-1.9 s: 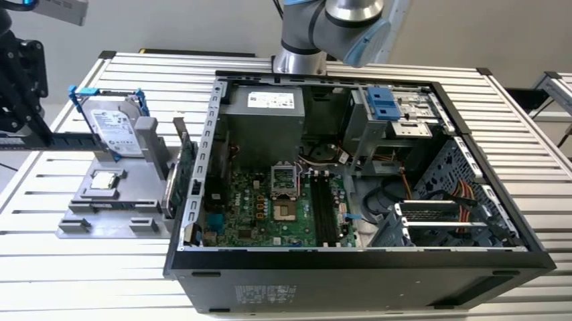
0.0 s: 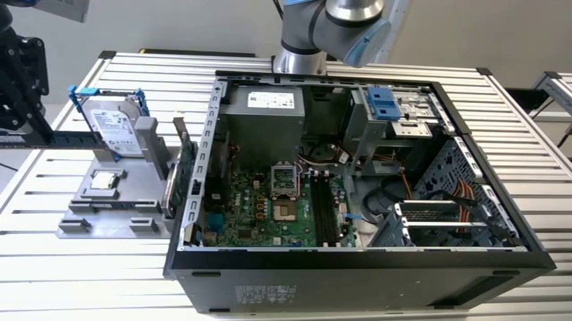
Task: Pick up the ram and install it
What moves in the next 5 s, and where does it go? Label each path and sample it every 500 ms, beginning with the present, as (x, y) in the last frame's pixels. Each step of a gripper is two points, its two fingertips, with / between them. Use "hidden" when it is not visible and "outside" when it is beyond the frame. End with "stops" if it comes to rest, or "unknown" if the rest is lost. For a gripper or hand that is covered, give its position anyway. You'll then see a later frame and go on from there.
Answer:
RAM stick: (45, 141) (47, 141) (50, 141) (52, 141) (55, 141) (58, 141) (62, 141) (65, 141) (67, 141) (70, 141) (72, 141)
gripper: (44, 141)/(44, 141) (47, 141)/(47, 141) (49, 141)/(49, 141) (53, 141)/(53, 141) (56, 141)/(56, 141) (60, 141)/(60, 141) (63, 141)/(63, 141) (66, 141)/(66, 141) (69, 141)/(69, 141) (72, 141)/(72, 141) (74, 141)/(74, 141)

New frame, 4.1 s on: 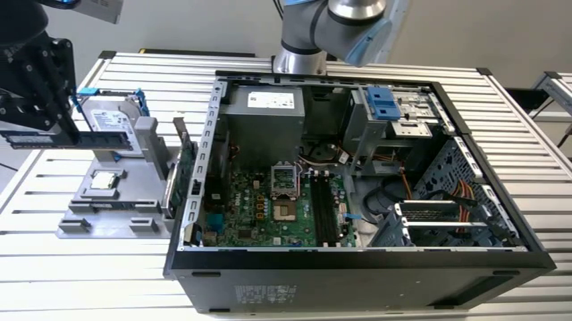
RAM stick: (68, 141) (70, 141) (72, 141) (75, 141) (77, 141) (79, 141) (82, 141) (84, 141) (86, 141) (90, 141) (92, 141)
gripper: (70, 141)/(70, 141) (73, 141)/(73, 141) (75, 141)/(75, 141) (77, 141)/(77, 141) (79, 141)/(79, 141) (82, 141)/(82, 141) (84, 141)/(84, 141) (86, 141)/(86, 141) (90, 141)/(90, 141) (93, 141)/(93, 141) (95, 141)/(95, 141)

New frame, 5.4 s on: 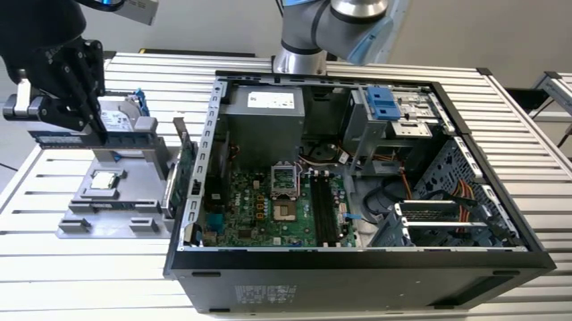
RAM stick: (95, 141) (97, 141) (99, 141) (102, 141) (104, 141) (106, 141) (108, 141) (111, 141) (113, 141) stops
gripper: (98, 141)/(98, 141) (100, 141)/(100, 141) (103, 141)/(103, 141) (105, 141)/(105, 141) (107, 141)/(107, 141) (110, 141)/(110, 141) (112, 141)/(112, 141) (114, 141)/(114, 141) (116, 141)/(116, 141) (119, 141)/(119, 141) (121, 142)/(121, 142)

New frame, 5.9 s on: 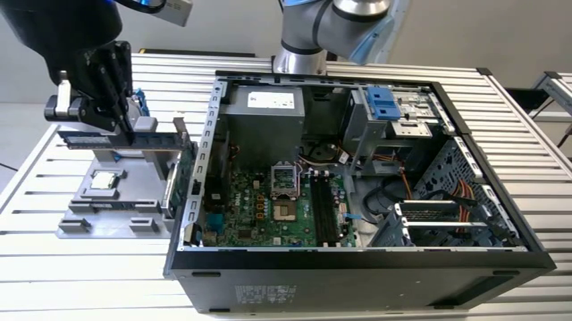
RAM stick: (122, 141) (126, 141) (130, 141) (136, 141) (142, 141) (147, 142) (150, 142) (153, 142) (156, 142) (159, 142) (163, 142)
gripper: (125, 142)/(125, 142) (128, 142)/(128, 142) (134, 142)/(134, 142) (140, 142)/(140, 142) (144, 142)/(144, 142) (149, 142)/(149, 142) (153, 142)/(153, 142) (157, 142)/(157, 142) (160, 142)/(160, 142) (164, 142)/(164, 142) (167, 142)/(167, 142)

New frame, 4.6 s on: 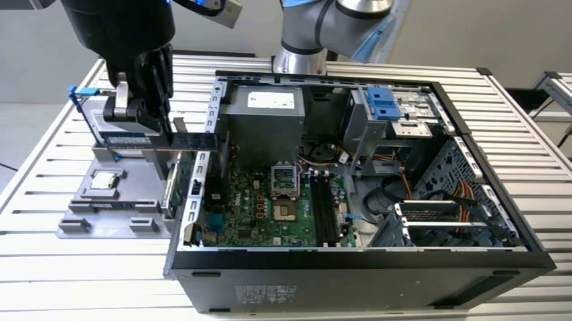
RAM stick: (160, 142) (163, 142) (166, 142) (170, 142) (173, 142) (176, 142) (179, 142) (182, 142) (184, 142) (187, 142) (190, 142)
gripper: (164, 142)/(164, 142) (167, 142)/(167, 142) (171, 142)/(171, 142) (174, 142)/(174, 142) (177, 142)/(177, 142) (180, 142)/(180, 142) (182, 142)/(182, 142) (185, 142)/(185, 142) (188, 142)/(188, 142) (191, 142)/(191, 142) (193, 142)/(193, 142)

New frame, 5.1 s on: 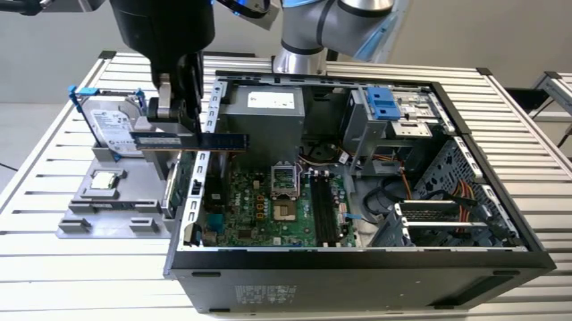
RAM stick: (190, 142) (193, 142) (196, 142) (199, 142) (203, 142) (207, 142) (211, 142) (214, 142) (216, 142) (219, 142) (221, 142)
gripper: (194, 142)/(194, 142) (196, 142)/(196, 142) (199, 142)/(199, 142) (201, 142)/(201, 142) (205, 143)/(205, 143) (210, 143)/(210, 143) (213, 143)/(213, 143) (216, 143)/(216, 143) (219, 143)/(219, 143) (221, 143)/(221, 143) (224, 143)/(224, 143)

